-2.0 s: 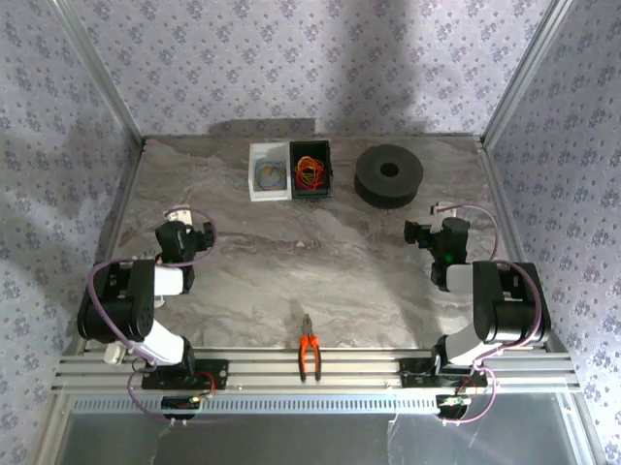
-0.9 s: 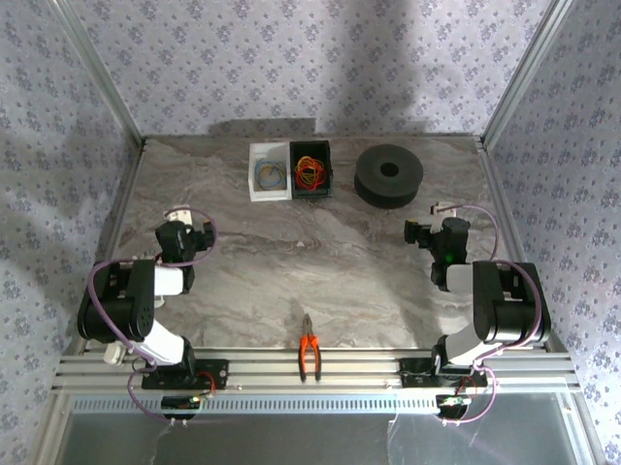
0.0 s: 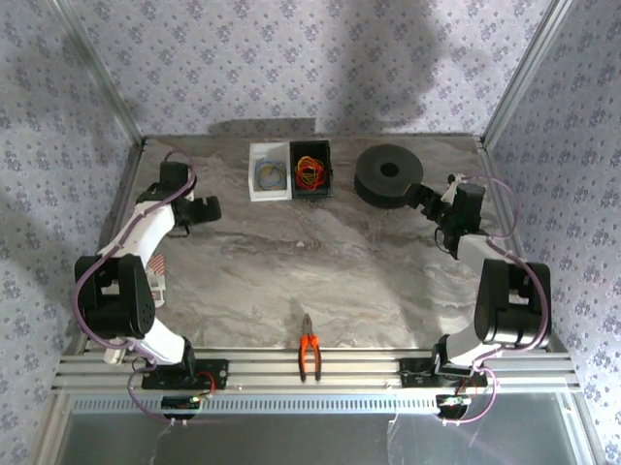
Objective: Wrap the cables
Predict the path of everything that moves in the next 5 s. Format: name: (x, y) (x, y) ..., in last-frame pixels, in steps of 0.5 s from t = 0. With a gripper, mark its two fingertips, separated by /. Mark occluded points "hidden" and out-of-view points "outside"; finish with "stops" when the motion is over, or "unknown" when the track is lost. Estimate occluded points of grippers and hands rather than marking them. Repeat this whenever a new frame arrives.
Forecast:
dark grey spool: (388, 176) (388, 176) (395, 182) (402, 188) (383, 205) (330, 227) (312, 230) (309, 234) (311, 242) stops
robot's left gripper: (179, 219)/(212, 212) (185, 232)/(219, 225) (185, 235)/(219, 229) (185, 236)/(219, 231) (187, 236)/(221, 231) (189, 236)/(224, 231) (190, 234)/(225, 230) (190, 235)/(225, 230) (190, 235)/(225, 231) (193, 236)/(228, 233) (195, 235)/(230, 232)
robot's right gripper: (410, 189)/(432, 202) (401, 182)/(412, 197) (401, 176)/(405, 184) (411, 175)/(411, 175) (395, 199)/(396, 200) (339, 226)/(339, 227) (328, 228)/(329, 229) (328, 235)/(332, 238) (331, 245)/(356, 249) (323, 190)/(352, 185) (304, 158)/(320, 152)

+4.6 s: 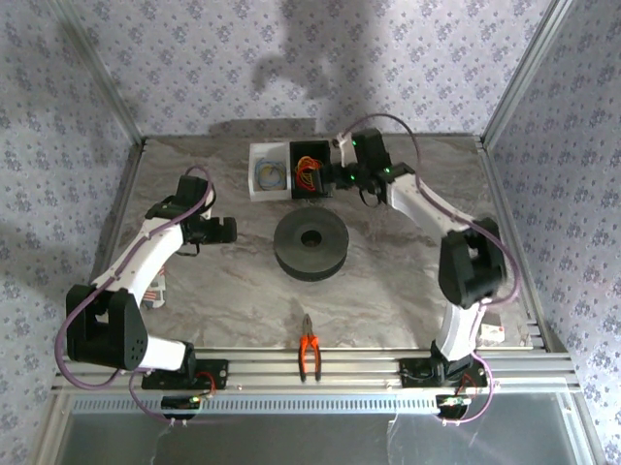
red cable: (310, 174) (310, 174) (310, 174) (309, 172) (305, 162) (300, 152) (294, 146) (283, 146) (271, 145) (263, 150) (294, 157)
robot's left gripper: (194, 236)/(229, 233) (195, 235)/(230, 232) (195, 235)/(229, 232) (193, 234)/(228, 231) (192, 233)/(228, 230) (209, 220)/(242, 217) (247, 194)/(273, 196) (273, 175)/(286, 178) (273, 172)/(280, 174) (266, 172)/(266, 172) (251, 182)/(251, 182)
robot's right gripper: (316, 177)/(343, 171) (304, 160)/(317, 154) (303, 166)/(310, 162) (306, 165)/(306, 165) (304, 144)/(304, 144) (303, 129)/(303, 129) (302, 126)/(302, 126) (294, 124)/(294, 124) (285, 126)/(285, 127) (286, 130)/(286, 131) (358, 136)/(358, 137)

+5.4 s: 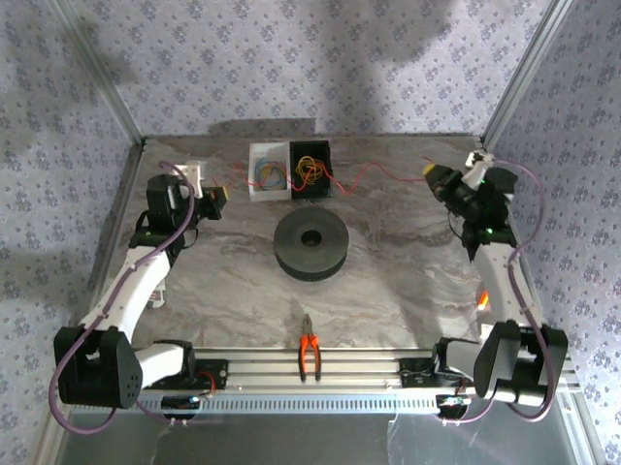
red cable: (315, 176) (322, 192) (336, 191) (349, 190) (346, 197) (342, 204) (343, 207) (343, 210) (333, 207) (322, 202) (311, 198)
robot's left gripper: (223, 189)/(223, 189) (158, 183)/(158, 183) (98, 187)/(98, 187) (32, 180)/(32, 180) (116, 168)/(117, 167) (187, 184)/(209, 172) (222, 153)/(246, 140) (219, 150)/(239, 140) (224, 155)/(231, 152) (205, 142)/(205, 142) (135, 143)/(136, 143)
robot's right gripper: (426, 169)/(426, 169) (488, 209)/(488, 209) (508, 234)/(508, 234) (527, 250)/(527, 250) (504, 231)/(504, 232) (497, 223)/(497, 224) (491, 222)/(491, 222) (491, 221)/(491, 221) (490, 221)/(490, 221) (494, 220)/(494, 221) (496, 224)/(496, 224)

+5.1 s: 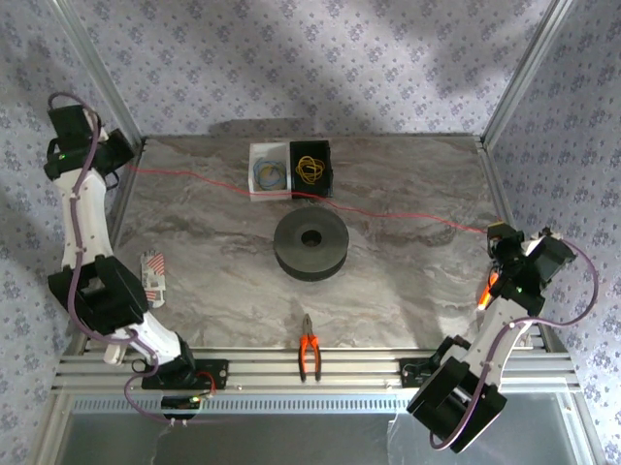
red cable: (309, 197) (301, 210) (294, 224) (286, 218) (278, 211) (279, 210) (296, 223) (303, 227) (304, 219) (300, 201) (300, 193)
robot's left gripper: (122, 150)/(123, 149) (111, 151)/(112, 150) (143, 132)/(144, 131) (144, 133)/(145, 133) (147, 126)/(148, 126) (162, 121)/(163, 121) (184, 130)/(185, 130) (191, 134)/(192, 134) (191, 134)/(192, 134) (187, 137)/(188, 137) (180, 146)/(181, 146)
robot's right gripper: (493, 226)/(493, 226) (482, 233)/(482, 233) (459, 198)/(472, 221) (425, 204)/(452, 222) (419, 219)/(455, 228) (371, 208)/(406, 199) (287, 196)/(308, 173) (229, 172)/(242, 151) (221, 190)/(227, 180) (231, 184)/(231, 184) (236, 182)/(236, 182)

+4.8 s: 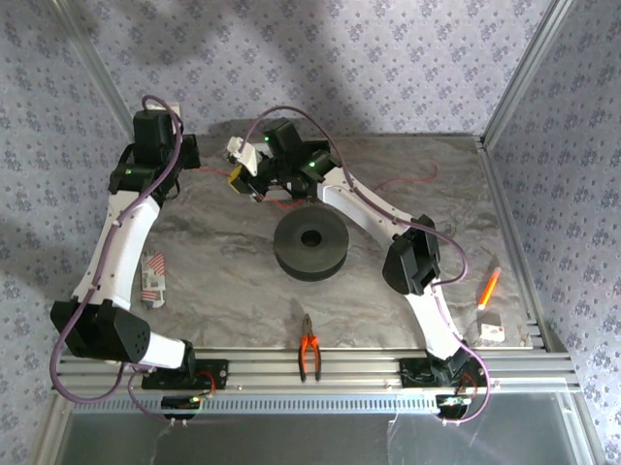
dark grey spool: (311, 243) (311, 243) (311, 243) (311, 243) (311, 243) (311, 243) (289, 233) (238, 228) (213, 226) stops
red cable: (294, 192) (310, 194) (325, 196) (337, 197) (336, 196) (336, 197) (335, 197) (333, 197) (332, 197) (335, 199) (335, 201)
robot's left gripper: (179, 143)/(180, 143) (170, 145)/(190, 144) (145, 162)/(183, 158) (235, 231)/(262, 227) (275, 236)/(292, 229) (288, 233)/(294, 229) (273, 213)/(274, 213) (225, 214)/(226, 214) (219, 211)/(227, 211) (181, 197)/(213, 200) (180, 230)/(196, 229)
robot's right gripper: (233, 182)/(233, 181) (259, 182)/(260, 181) (281, 181)/(281, 181) (280, 180)/(281, 179) (279, 175)/(279, 174) (279, 178)/(279, 177) (279, 178)/(279, 177) (274, 177)/(275, 177) (274, 177)/(274, 176) (276, 178)/(277, 178) (276, 182)/(276, 181)

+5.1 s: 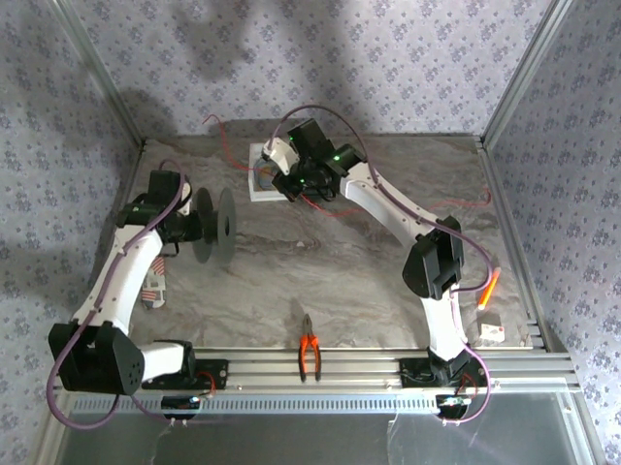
dark grey spool: (213, 226) (214, 221) (215, 215) (215, 213) (213, 215) (213, 213) (213, 211) (213, 210) (213, 208) (217, 207) (220, 205)
red cable: (335, 201) (344, 225) (350, 242) (349, 245) (347, 247) (344, 247) (343, 247) (342, 247) (339, 247) stops
robot's left gripper: (186, 230)/(195, 229) (194, 226)/(195, 226) (195, 220)/(196, 219) (193, 216)/(197, 215) (187, 212)/(199, 210) (173, 202)/(194, 197) (184, 198)/(204, 193) (187, 196)/(204, 192) (192, 196)/(206, 193) (199, 197)/(203, 195) (201, 196)/(203, 196)
robot's right gripper: (276, 184)/(277, 183) (281, 210)/(281, 210) (277, 224)/(277, 224) (276, 229)/(276, 229) (273, 237)/(273, 236) (271, 238)/(271, 238) (269, 240)/(269, 240) (268, 241)/(268, 240) stops

